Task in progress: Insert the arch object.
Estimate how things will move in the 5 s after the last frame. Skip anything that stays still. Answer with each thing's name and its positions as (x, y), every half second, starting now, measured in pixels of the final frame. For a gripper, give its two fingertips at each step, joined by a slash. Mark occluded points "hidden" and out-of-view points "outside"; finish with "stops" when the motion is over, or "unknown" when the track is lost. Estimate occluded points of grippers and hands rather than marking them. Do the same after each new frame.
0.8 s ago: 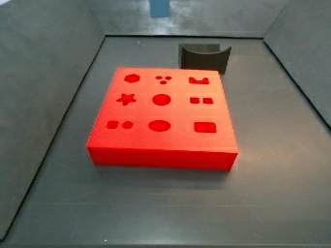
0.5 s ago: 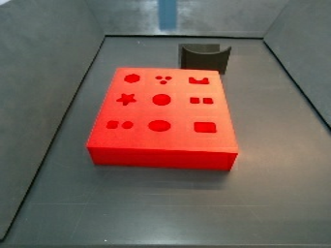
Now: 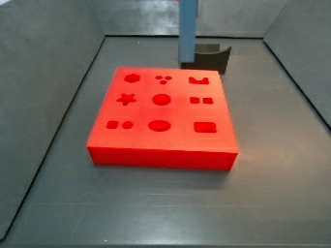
blue arch peg: (187, 30) (200, 36) (207, 40) (207, 40) (205, 43) (204, 47) (204, 50) (203, 53) (202, 56) (203, 59) (203, 63)
robot gripper: (198, 17)/(179, 17) (211, 29)/(193, 28) (217, 37)/(201, 34) (215, 39)/(201, 34) (210, 43)/(202, 36) (207, 47)/(204, 39) (205, 51)/(204, 42) (204, 54)/(203, 46) (203, 57)/(202, 49) (204, 60)/(204, 52) (204, 66)/(204, 57)

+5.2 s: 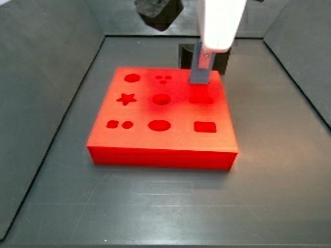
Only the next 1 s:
blue arch peg: (202, 66) (199, 71) (196, 77)
robot gripper: (203, 68)/(203, 60) (200, 74)/(200, 65) (197, 80)/(197, 71)

